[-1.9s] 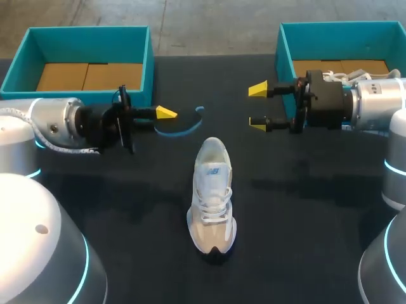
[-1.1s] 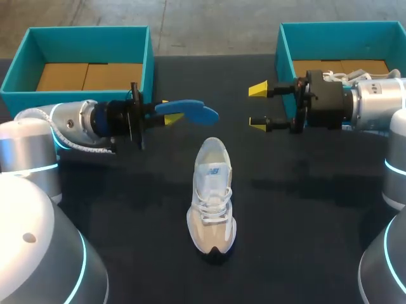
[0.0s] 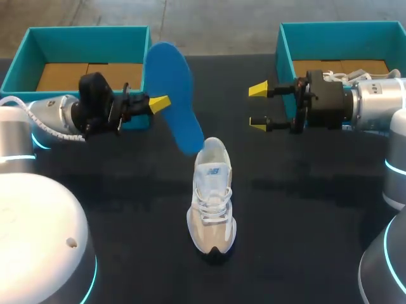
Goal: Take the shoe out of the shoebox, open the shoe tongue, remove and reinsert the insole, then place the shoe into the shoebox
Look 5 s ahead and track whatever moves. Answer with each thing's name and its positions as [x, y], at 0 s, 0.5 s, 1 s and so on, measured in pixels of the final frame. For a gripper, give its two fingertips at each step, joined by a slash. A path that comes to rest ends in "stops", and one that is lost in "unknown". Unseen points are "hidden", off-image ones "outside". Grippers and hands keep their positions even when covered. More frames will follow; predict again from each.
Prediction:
black and blue insole: [174, 97] [178, 98] [181, 98] [184, 100] [190, 103] [197, 106] stops
robot's left gripper: [168, 96]/[168, 98] [172, 94]/[172, 95] [176, 91]/[176, 91] [179, 89]/[178, 88] [182, 90]/[181, 88] [189, 93]/[189, 91] stops
robot's right gripper: [249, 94]/[250, 120] [249, 94]/[250, 120] [249, 94]/[250, 120] [249, 94]/[250, 120] [249, 94]/[250, 120] [249, 94]/[250, 120] [247, 92]/[251, 116] [234, 63]/[253, 88] [210, 46]/[242, 66] [181, 44]/[224, 50] [168, 58]/[213, 52]

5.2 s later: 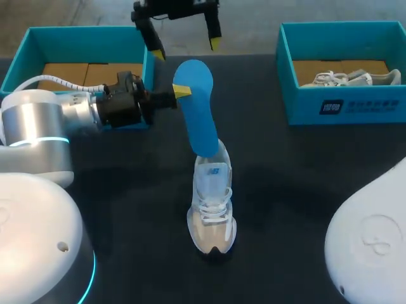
black and blue insole: [197, 107] [197, 107] [197, 107] [197, 107] [197, 107] [197, 107] [197, 107] [197, 107] [194, 99] [188, 83] [180, 64]
robot's left gripper: [190, 92]/[190, 90] [190, 92]/[190, 90] [190, 92]/[190, 90] [190, 92]/[190, 90] [190, 92]/[190, 90] [190, 92]/[190, 90] [190, 92]/[190, 90] [190, 92]/[190, 90] [191, 91]/[190, 90] [180, 76]/[180, 75] [173, 65]/[173, 65]
robot's right gripper: [167, 59]/[211, 50] [173, 52]/[218, 48] [205, 50]/[250, 56] [222, 54]/[264, 67] [224, 56]/[260, 76] [226, 64]/[253, 90] [226, 68]/[241, 98] [225, 75]/[229, 106] stops

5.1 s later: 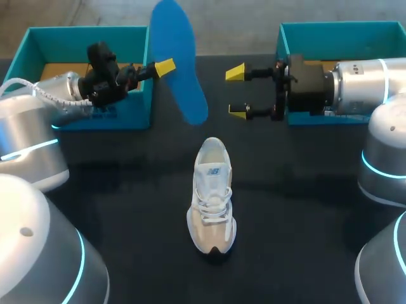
black and blue insole: [178, 60] [179, 63] [179, 65] [180, 68] [182, 74] [186, 80] [190, 83] stops
robot's left gripper: [173, 62]/[173, 63] [171, 64]/[171, 65] [174, 61]/[174, 63] [176, 66]/[176, 69] [179, 77]/[179, 78] [182, 79]/[182, 80] [185, 81]/[185, 83] stops
robot's right gripper: [226, 78]/[229, 107] [226, 78]/[229, 107] [226, 78]/[229, 107] [226, 78]/[229, 107] [226, 78]/[229, 107] [226, 78]/[229, 107] [226, 78]/[229, 107] [226, 78]/[229, 107] [225, 74]/[228, 103] [208, 71]/[214, 100] [201, 77]/[205, 95]

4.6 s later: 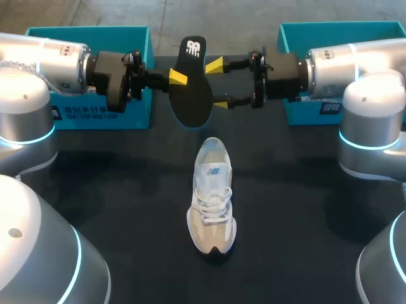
black and blue insole: [191, 84] [191, 84] [191, 84] [191, 84] [190, 84] [190, 84] [190, 84] [191, 85] [192, 88] [200, 91] [207, 95]
robot's left gripper: [186, 82]/[186, 83] [186, 82]/[186, 83] [186, 82]/[186, 83] [186, 82]/[186, 83] [186, 82]/[186, 83] [186, 82]/[186, 83] [186, 82]/[186, 83] [186, 82]/[186, 83] [187, 78]/[186, 89] [171, 84]/[164, 114] [154, 99]/[138, 129]
robot's right gripper: [206, 72]/[211, 99] [200, 80]/[203, 95] [195, 88]/[198, 100] [190, 89]/[192, 99] [189, 92]/[190, 96] [190, 90]/[192, 96] [190, 91]/[191, 95] [191, 93]/[191, 95] [192, 94]/[192, 95] [202, 101]/[202, 102] [208, 108]/[208, 108]

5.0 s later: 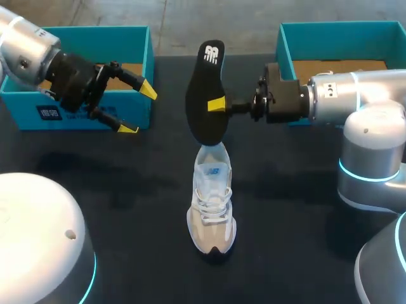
black and blue insole: [207, 95] [209, 94] [219, 97] [217, 99] [215, 99] [214, 101] [214, 104] [213, 106] [211, 109] [210, 111] [210, 112]
robot's left gripper: [154, 99]/[138, 129] [154, 104]/[135, 134] [153, 120]/[131, 150] [150, 134]/[131, 164] [152, 135]/[132, 164] [159, 137]/[144, 165] [166, 143]/[151, 169] [170, 143]/[156, 168] [173, 145]/[160, 169] [175, 146]/[164, 170] [177, 148]/[166, 171]
robot's right gripper: [208, 108]/[208, 108] [208, 108]/[209, 109] [221, 113]/[221, 113] [219, 115]/[219, 115] [215, 117]/[215, 117] [215, 121]/[215, 121] [214, 123]/[214, 123] [213, 127]/[213, 126] [213, 128]/[213, 128] [210, 131]/[210, 130] [210, 134]/[210, 133]

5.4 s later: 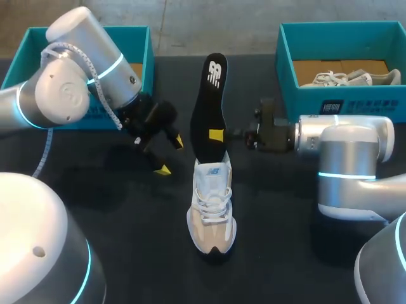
black and blue insole: [209, 113] [209, 115] [211, 115] [211, 117] [212, 120] [211, 123] [211, 126] [211, 129] [211, 133] [211, 136] [212, 139]
robot's left gripper: [179, 149]/[168, 172] [180, 150]/[170, 173] [182, 150]/[171, 173] [185, 150]/[175, 173] [186, 151]/[176, 175] stops
robot's right gripper: [209, 134]/[210, 134] [209, 135]/[209, 135] [211, 135]/[211, 135] [212, 137]/[212, 137] [212, 140]/[212, 140] [211, 143]/[212, 143] [211, 146]/[211, 145] [211, 149]/[212, 149] [212, 153]/[212, 153] [212, 157]/[212, 156] [212, 160]/[213, 160]

